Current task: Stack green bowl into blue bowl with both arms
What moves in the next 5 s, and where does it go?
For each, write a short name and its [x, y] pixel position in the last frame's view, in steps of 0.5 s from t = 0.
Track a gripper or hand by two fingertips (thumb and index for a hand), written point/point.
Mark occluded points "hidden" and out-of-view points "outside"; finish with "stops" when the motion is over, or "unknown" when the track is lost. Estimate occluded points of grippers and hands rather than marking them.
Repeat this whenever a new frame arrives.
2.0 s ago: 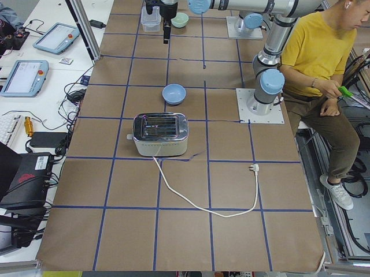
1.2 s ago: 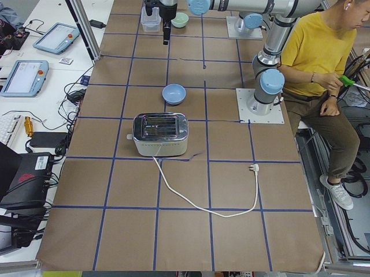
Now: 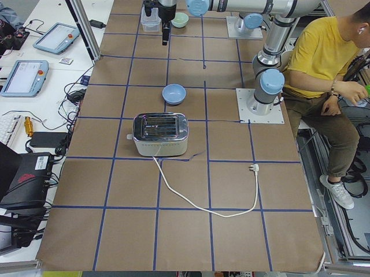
blue bowl: [174, 94] [174, 94] [174, 94] [174, 94] [174, 94] [174, 94] [174, 88] [173, 79] [170, 67] [167, 55] [166, 53]
hand on the left: [366, 88]/[367, 95] outside outside outside outside [321, 107]/[323, 115] [327, 93]/[334, 100] [335, 70]/[344, 75] [344, 44]/[351, 48] [352, 18]/[358, 21] [355, 21]/[361, 23]
robot's left gripper: [166, 47]/[165, 35] [165, 47]/[165, 36] [168, 60]/[167, 49] [171, 92]/[171, 79] [176, 106]/[175, 94] [178, 109]/[179, 102] [176, 101]/[176, 100] [170, 82]/[170, 82] [165, 63]/[165, 63] [167, 61]/[167, 60] [169, 62]/[169, 61]
robot's right gripper: outside outside outside outside [181, 1]/outside [172, 12]/[173, 5] [170, 26]/[170, 19] [174, 30]/[174, 23] [175, 29]/[176, 25] [172, 25]/[172, 24] [168, 20]/[168, 20]

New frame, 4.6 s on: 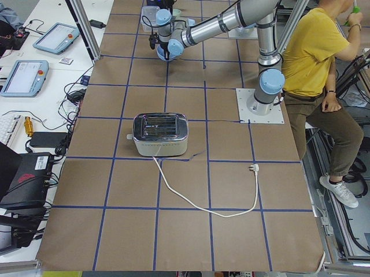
green bowl: [174, 16] hidden hidden hidden [165, 34] [166, 38] [168, 45] [168, 48] [167, 50] stops
hand on the left: [354, 12]/[360, 14] [356, 24]/[361, 26] [358, 36]/[363, 38] [361, 38]/[365, 41] [365, 35]/[368, 38] [367, 35]/[369, 38] [368, 36]/[369, 39] [362, 42]/[363, 46] [351, 52]/[354, 57] [341, 62]/[345, 67] [335, 71]/[339, 76]
robot's left gripper: [168, 61]/[168, 60] [168, 62]/[168, 61] [158, 56]/[158, 47] [156, 49]/[158, 38] [161, 48]/[162, 36] [165, 46]/[165, 34] [166, 46]/[166, 35] [166, 46]/[166, 35] [166, 46]/[166, 35] [165, 46]/[165, 35] [162, 46]/[162, 35]
robot's right gripper: [171, 23]/[171, 23] [168, 19]/[168, 19] [163, 17]/[163, 17] [161, 28]/[161, 27] [161, 41]/[161, 41] [163, 51]/[163, 50] [166, 56]/[166, 56] [166, 59]/[167, 56] [158, 52]/[162, 42] [152, 29]/[156, 20] [161, 13]/[163, 5]

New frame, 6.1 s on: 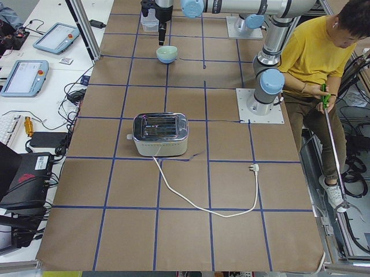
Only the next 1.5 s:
hand on the right: [321, 106]/[323, 112] [323, 105]/[326, 110] [325, 103]/[329, 108] [327, 102]/[330, 107]

